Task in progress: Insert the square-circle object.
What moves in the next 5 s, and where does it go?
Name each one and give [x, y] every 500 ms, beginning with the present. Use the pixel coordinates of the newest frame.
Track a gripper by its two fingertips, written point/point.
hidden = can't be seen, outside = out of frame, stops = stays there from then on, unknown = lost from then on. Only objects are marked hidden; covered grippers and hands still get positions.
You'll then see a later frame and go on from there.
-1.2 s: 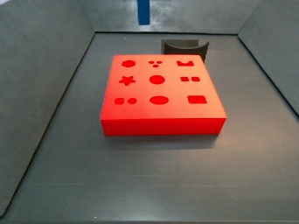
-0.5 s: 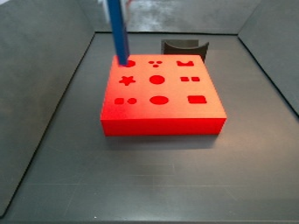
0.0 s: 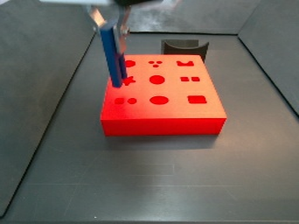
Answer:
blue square-circle peg: [114, 54] [116, 57] [118, 61] [120, 65] [125, 68] [126, 72] [123, 77] [122, 82] [122, 90] [122, 98] [122, 101]
white robot gripper: [122, 51]/[106, 47] [122, 56]/[109, 50] [122, 61]/[113, 54] [122, 66]/[118, 57] [126, 70]/[124, 61] [126, 74]/[126, 65] [123, 79]/[123, 69] [122, 85]/[122, 75] [122, 92]/[122, 82] [122, 99]/[123, 89] [121, 102]/[122, 93]

